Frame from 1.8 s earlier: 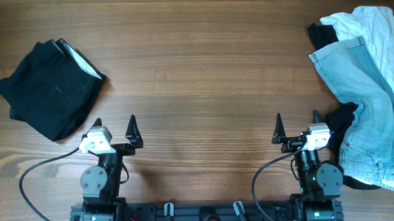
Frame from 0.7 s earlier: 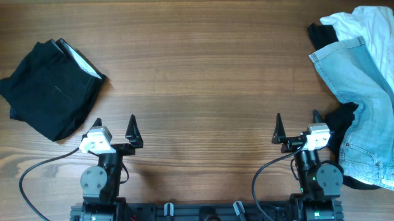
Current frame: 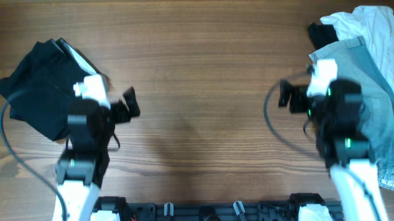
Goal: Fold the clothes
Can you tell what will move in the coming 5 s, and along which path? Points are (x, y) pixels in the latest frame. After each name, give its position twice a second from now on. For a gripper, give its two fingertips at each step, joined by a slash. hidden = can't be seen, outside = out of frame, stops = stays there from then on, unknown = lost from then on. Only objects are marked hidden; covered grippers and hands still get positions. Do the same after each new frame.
light blue denim shorts: (366, 112) (366, 110) (366, 109) (316, 79) (297, 66) (297, 66) (283, 73) (260, 81) (260, 81) (226, 79) (190, 90)
robot's left gripper: (99, 95)/(132, 89) (101, 87)/(133, 81) (103, 86)/(135, 81) (102, 83)/(134, 78) (154, 68)/(180, 69) (183, 85)/(208, 87) (124, 84)/(151, 75) (135, 88)/(160, 80) (173, 85)/(196, 81) (169, 81)/(169, 81) (120, 83)/(120, 83)
robot's right gripper: (282, 80)/(316, 80) (317, 91)/(348, 96) (351, 75)/(352, 75) outside (301, 62)/(335, 69) (258, 75)/(287, 74) (229, 87)/(236, 86) (189, 74)/(205, 69) (265, 43)/(288, 45) (266, 45)/(289, 47) (229, 47)/(250, 44)

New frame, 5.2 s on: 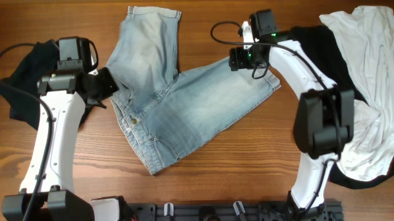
light blue denim shorts: (176, 95) (174, 95) (173, 95) (179, 97) (195, 102) (198, 103) (228, 85) (236, 81) (236, 81) (199, 80) (171, 79)
robot's left gripper: (107, 89)/(107, 89) (96, 93)/(114, 84) (95, 91)/(114, 82) (95, 91)/(114, 82) (95, 89)/(114, 80) (95, 89)/(114, 80) (95, 89)/(114, 80) (132, 93)/(157, 80) (179, 111)/(195, 100) (107, 98)/(111, 93) (98, 110)/(113, 98)
robot's right gripper: (230, 63)/(249, 62) (191, 62)/(213, 56) (265, 78)/(290, 86) (298, 114)/(299, 115) (251, 49)/(275, 53) (186, 62)/(207, 60) (239, 47)/(242, 48) (268, 45)/(296, 56) (270, 56)/(299, 66) (269, 58)/(298, 68) (252, 78)/(281, 89)

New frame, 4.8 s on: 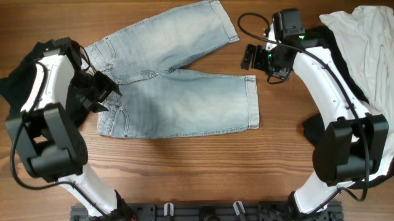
light blue denim shorts: (171, 79) (171, 79) (171, 79) (173, 79) (177, 84) (190, 86) (201, 80) (192, 78) (189, 79) (187, 85) (189, 96)
robot's left gripper: (108, 107)/(120, 94) (103, 128)/(116, 114) (113, 151)/(123, 127) (114, 151)/(124, 126) (114, 143)/(121, 128) (114, 130)/(114, 130) (122, 100)/(122, 100) (118, 87)/(122, 77) (119, 110)/(127, 92) (126, 140)/(133, 132) (123, 141)/(134, 130)
robot's right gripper: (242, 64)/(270, 72) (252, 88)/(278, 105) (246, 117)/(262, 136) (251, 127)/(252, 128) (261, 125)/(262, 126) (280, 110)/(281, 111) (292, 49)/(293, 50) (227, 26)/(244, 29) (248, 55)/(263, 56) (255, 53)/(269, 54) (239, 57)/(247, 59)

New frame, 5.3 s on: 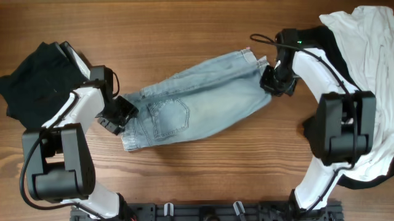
light blue denim shorts: (195, 102) (195, 102) (195, 102) (193, 97) (187, 96) (181, 96) (180, 97) (187, 100) (194, 104) (199, 106) (193, 103)
robot's left gripper: (123, 128)/(133, 116) (114, 127)/(124, 112) (114, 127)/(124, 113) (114, 128)/(125, 112) (108, 132)/(124, 108) (128, 122)/(129, 121) (112, 84)/(113, 84) (116, 81)/(116, 80) (197, 79)/(200, 78) (137, 68)/(163, 55) (175, 80)/(176, 80)
robot's right gripper: (269, 93)/(270, 93) (266, 57)/(287, 61) (257, 59)/(257, 59) (254, 38)/(267, 41) (252, 83)/(262, 85) (258, 75)/(270, 77) (174, 114)/(175, 114) (222, 86)/(226, 86) (236, 108)/(240, 109) (253, 66)/(260, 66) (233, 110)/(239, 110)

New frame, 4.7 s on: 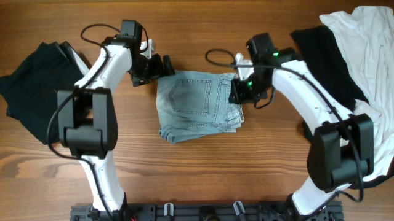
light blue denim shorts: (199, 106) (189, 101) (101, 104) (14, 107) (14, 109) (15, 112) (15, 114) (40, 84) (55, 74) stops
folded black shorts: (50, 91) (50, 91) (52, 91) (53, 91) (53, 91) (53, 91) (56, 91) (80, 74) (88, 68) stops
robot's left gripper: (148, 78)/(172, 71) (157, 70)/(158, 70) outside outside (26, 97)/(46, 72) (36, 114)/(55, 96) (43, 103)/(44, 103) (46, 54)/(47, 54) (59, 57)/(87, 40) (105, 89)/(137, 83) (95, 132)/(129, 125)
robot's right gripper: (231, 99)/(237, 98) (232, 96)/(238, 96) (236, 80)/(243, 81) (237, 80)/(245, 80) (238, 80)/(246, 80) (238, 81)/(247, 81) (239, 82)/(247, 82) (239, 82)/(248, 82) (244, 78)/(253, 79) (285, 68)/(302, 72) (291, 109)/(325, 120)

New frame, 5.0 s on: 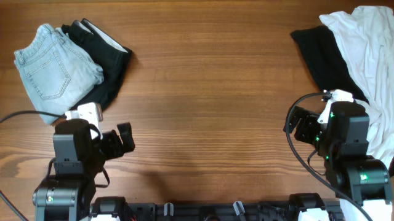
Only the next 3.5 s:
robot's left gripper: (95, 132)/(129, 125) (97, 141)/(130, 133) (97, 142)/(130, 134) (97, 142)/(130, 134) (92, 145)/(126, 137) (99, 118)/(130, 115) stops
robot's right gripper: (291, 109)/(325, 120) (285, 111)/(318, 122) (298, 105)/(333, 109) (284, 110)/(316, 113) stops

